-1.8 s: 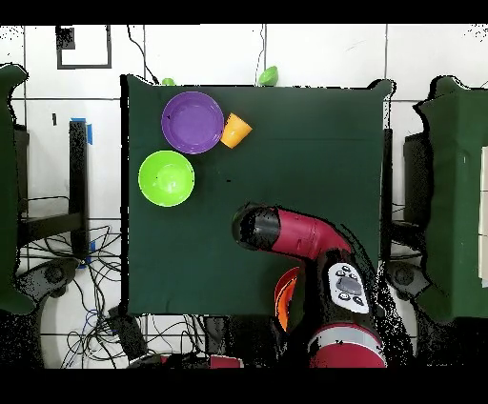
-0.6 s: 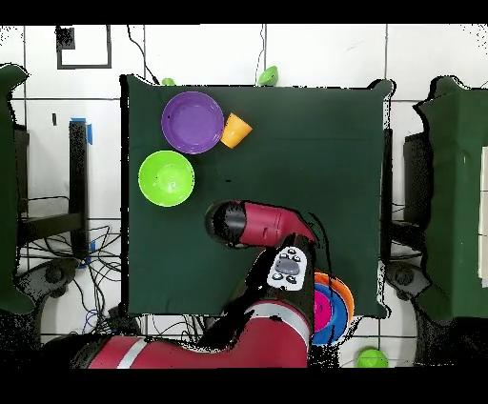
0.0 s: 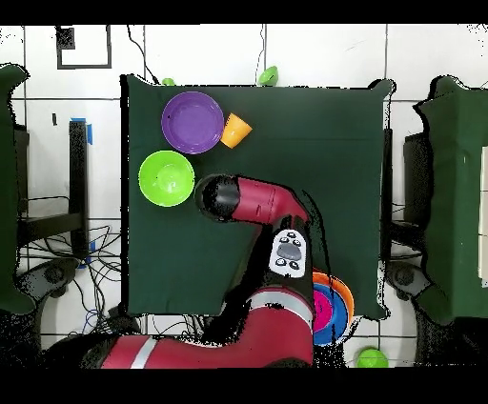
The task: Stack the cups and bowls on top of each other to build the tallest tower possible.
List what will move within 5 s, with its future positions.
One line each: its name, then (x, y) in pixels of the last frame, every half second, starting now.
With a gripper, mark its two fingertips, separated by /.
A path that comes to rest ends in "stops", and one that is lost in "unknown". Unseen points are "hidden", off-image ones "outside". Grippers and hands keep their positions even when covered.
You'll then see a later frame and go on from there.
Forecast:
green bowl: (166, 178) (166, 178) (166, 178) (166, 178) (166, 178) (166, 178) (172, 180) (184, 184) (193, 185) (196, 184) (183, 181)
gripper: (235, 196)/(249, 201) (230, 179)/(244, 184) (220, 174)/(235, 177) (201, 165)/(216, 166) (168, 157)/(183, 157) (175, 172)/(189, 172) (197, 188)/(211, 188) (210, 189)/(224, 190) (213, 191)/(227, 192) (221, 191)/(227, 192) (230, 192)/(230, 192)

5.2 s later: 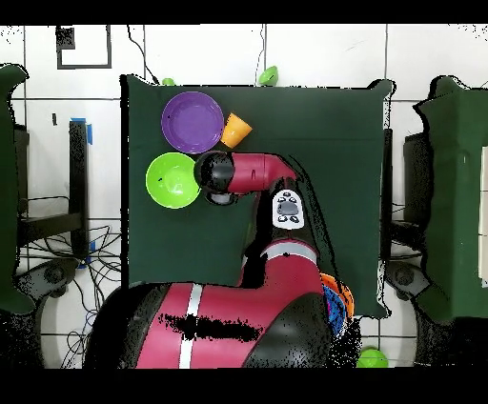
green bowl: (174, 180) (174, 180) (174, 180) (174, 180) (174, 180) (174, 180) (174, 180) (175, 181) (182, 185) stops
gripper: (231, 192)/(231, 192) (225, 189)/(238, 191) (224, 193)/(237, 196) (221, 193)/(235, 197) (215, 172)/(231, 176) (198, 163)/(213, 167) (177, 173)/(192, 176) (178, 190)/(192, 193) (186, 196)/(200, 198) (187, 198)/(201, 200) (188, 188)/(203, 191)

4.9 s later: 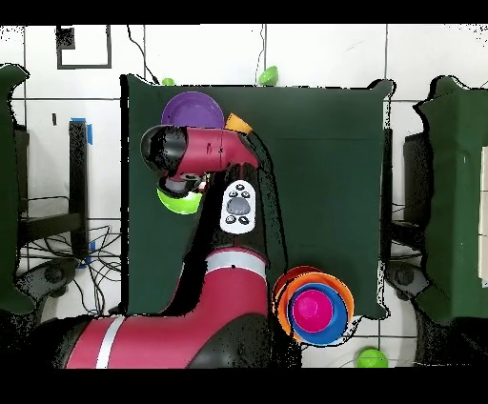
gripper: (186, 189)/(201, 192) (206, 187)/(220, 190) (227, 195)/(241, 199) (228, 200)/(241, 204) (227, 197)/(240, 201) (223, 196)/(237, 200) (216, 194)/(229, 197) (211, 194)/(225, 198) stops

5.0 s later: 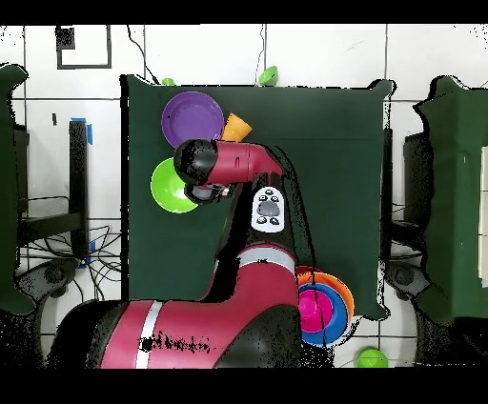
gripper: (208, 194)/(222, 197) (202, 195)/(216, 198) (200, 195)/(214, 198) (199, 195)/(213, 198) (197, 197)/(212, 200) (195, 195)/(209, 197) (196, 188)/(211, 191) (202, 190)/(216, 193) stops

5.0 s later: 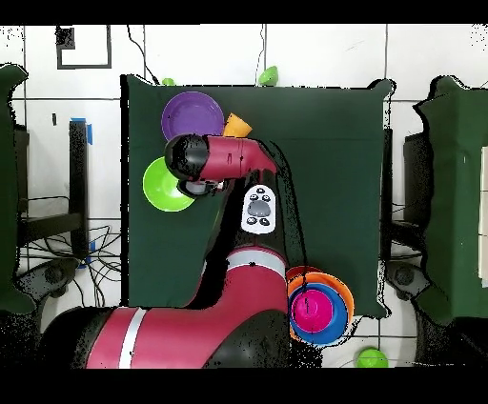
green bowl: (170, 184) (170, 184) (170, 184) (170, 184) (170, 184) (188, 195) (189, 196) (201, 195) (264, 201) (338, 218) (353, 221)
gripper: (204, 186)/(218, 189) (202, 181)/(216, 185) (196, 183)/(210, 186) (188, 185)/(202, 188) (192, 193)/(205, 196) (205, 199)/(213, 201) (207, 198)/(213, 200) (215, 199)/(221, 201) (289, 212)/(290, 212) (373, 240)/(373, 240) (385, 235)/(385, 235)

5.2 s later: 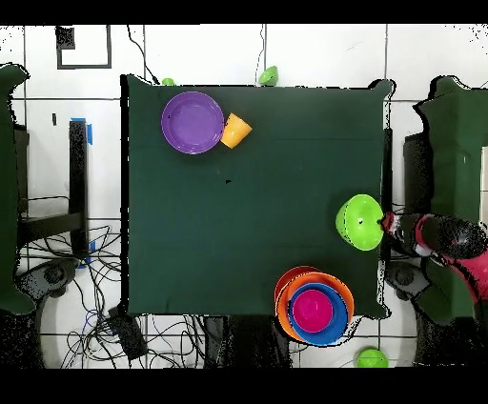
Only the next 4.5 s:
green bowl: (360, 222) (348, 200) (339, 191) (357, 200) (381, 208) (379, 206) (366, 215) (350, 223) (337, 219) (334, 215)
gripper: (380, 224)/(380, 224) (365, 197)/(365, 197) (354, 189)/(354, 189) (381, 202)/(381, 202) (415, 210)/(415, 210) (408, 207)/(408, 207) (396, 215)/(396, 215) (378, 224)/(378, 224) (365, 216)/(365, 216) (364, 211)/(364, 211)

